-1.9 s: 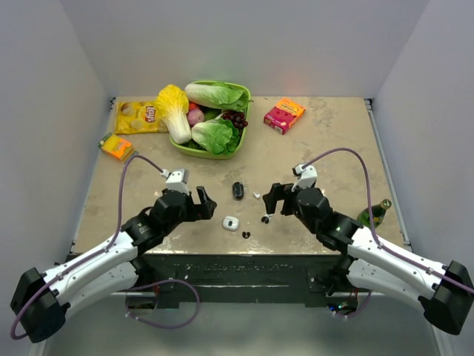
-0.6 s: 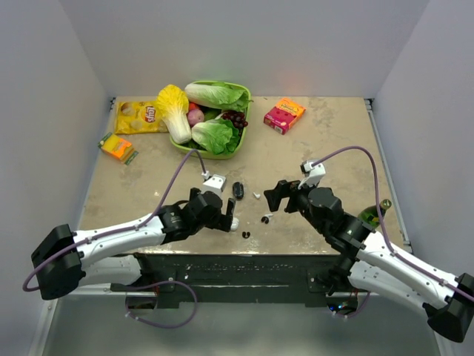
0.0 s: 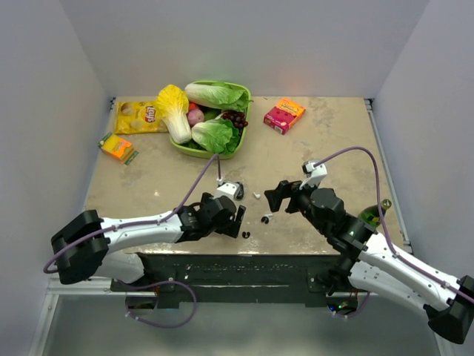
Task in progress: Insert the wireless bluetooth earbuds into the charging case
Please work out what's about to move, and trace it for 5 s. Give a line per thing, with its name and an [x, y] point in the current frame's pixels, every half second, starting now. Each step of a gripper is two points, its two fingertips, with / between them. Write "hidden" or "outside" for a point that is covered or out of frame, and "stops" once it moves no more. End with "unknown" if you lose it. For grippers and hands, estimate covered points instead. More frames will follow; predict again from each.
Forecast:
robot's left gripper: [214, 216]/[237, 225] [218, 216]/[240, 225] [217, 218]/[237, 227] [221, 221]/[238, 227] [221, 220]/[238, 227] [222, 220]/[239, 227] [224, 221]/[237, 227] [220, 196]/[234, 202] [220, 195]/[232, 208] [227, 193]/[238, 207] [228, 194]/[238, 208]
robot's right gripper: [266, 191]/[289, 186] [266, 193]/[289, 188] [266, 194]/[289, 188] [267, 195]/[290, 189] [267, 195]/[290, 189] [267, 196]/[291, 190] [267, 196]/[291, 191] [263, 174]/[288, 169] [245, 185]/[268, 172] [229, 206]/[249, 189] [229, 201]/[251, 186]

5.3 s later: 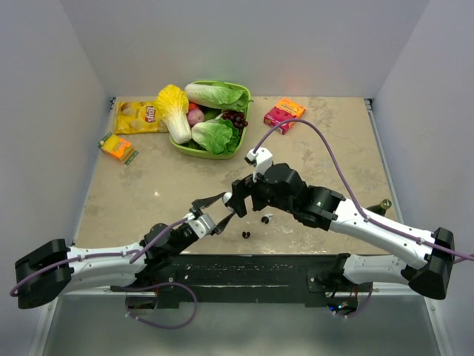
white charging case: [229, 200] [229, 199] [229, 199] [229, 198] [229, 198] [236, 198] [240, 199] [239, 210] [240, 216] stops
robot's left gripper: [227, 194]/[238, 208] [225, 193]/[236, 208] [224, 192]/[235, 206] [224, 192]/[235, 206] [223, 192]/[235, 206] [225, 189]/[243, 213] [228, 195]/[244, 220] [244, 209]/[247, 233] [246, 216]/[247, 230] [246, 217]/[247, 230] [246, 220]/[247, 229]
robot's right gripper: [229, 201]/[251, 187] [235, 195]/[258, 182] [233, 196]/[244, 189] [233, 193]/[241, 188] [235, 192]/[236, 191] [242, 193]/[242, 193] [249, 193]/[250, 192] [243, 204]/[244, 203] [243, 207]/[244, 206] stops

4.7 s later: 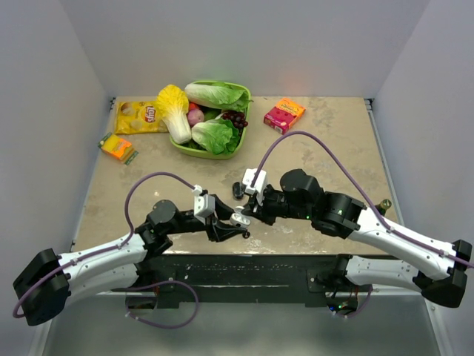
white charging case: [240, 218] [240, 217] [234, 213] [228, 216] [226, 218] [226, 219] [226, 220] stops
robot's left gripper: [246, 217]/[247, 230] [246, 219]/[247, 227] [238, 214]/[240, 221] [230, 220]/[233, 226] [229, 220]/[232, 226] [230, 221]/[232, 228] [230, 222]/[233, 229] stops
robot's right gripper: [243, 210]/[243, 209] [241, 213]/[245, 201] [251, 187]/[275, 170] [269, 205]/[281, 201] [258, 198]/[261, 198] [256, 199]/[258, 198] [259, 191]/[261, 191] [258, 185]/[270, 183] [250, 187]/[266, 187] [252, 187]/[265, 188] [256, 185]/[266, 184]

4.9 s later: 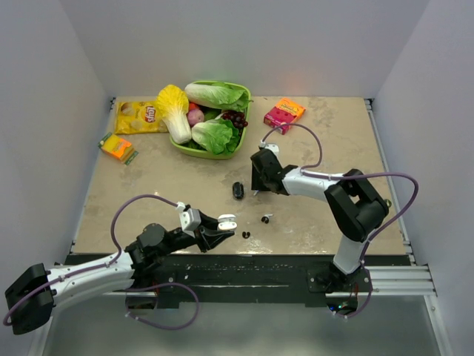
robot's right gripper: [255, 184]/[266, 184] [252, 190]/[264, 188] [254, 191]/[267, 188] [255, 194]/[266, 189] [266, 188]/[270, 187] [269, 189]/[269, 189] [265, 189]/[265, 189] [262, 193]/[262, 193] [264, 193]/[270, 192] [250, 189]/[260, 189] [253, 192]/[263, 192]

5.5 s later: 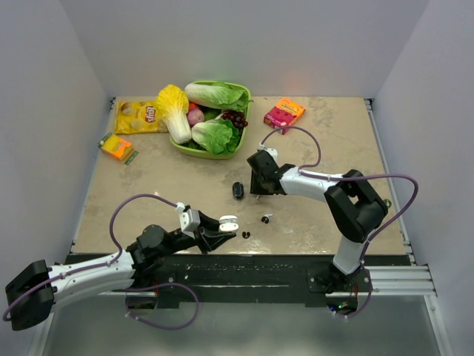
white charging case: [229, 224] [229, 224] [229, 225] [228, 225] [228, 225] [228, 224] [235, 218] [248, 198] [255, 181] [258, 177] hidden
robot's left gripper: [233, 226]/[235, 233] [233, 226]/[235, 233] [234, 227]/[236, 234] [233, 227]/[235, 234] [233, 227]/[235, 234] [233, 227]/[235, 234] [236, 225]/[239, 231] [251, 201]/[255, 208] [263, 178]/[267, 185] [268, 171]/[272, 179] [273, 171]/[277, 179]
robot's right gripper: [254, 190]/[261, 190] [254, 190]/[262, 190] [256, 189]/[264, 190] [255, 191]/[264, 191] [258, 192]/[262, 192] [259, 193]/[263, 193] [256, 166]/[261, 165] [259, 167]/[264, 164] [253, 163]/[258, 160] [256, 157]/[261, 154] [256, 162]/[261, 158]

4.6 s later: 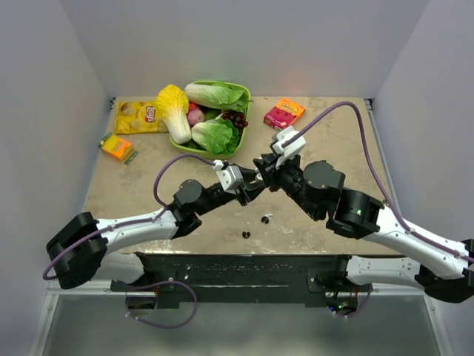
robot's right gripper: [255, 158]/[260, 155] [258, 161]/[263, 157] [263, 156]/[268, 153] [264, 157]/[269, 154] [262, 161]/[267, 158] [261, 162]/[266, 159] [260, 164]/[265, 160] [258, 165]/[265, 160] [257, 165]/[269, 157] [260, 161]/[280, 151] [252, 165]/[277, 154]

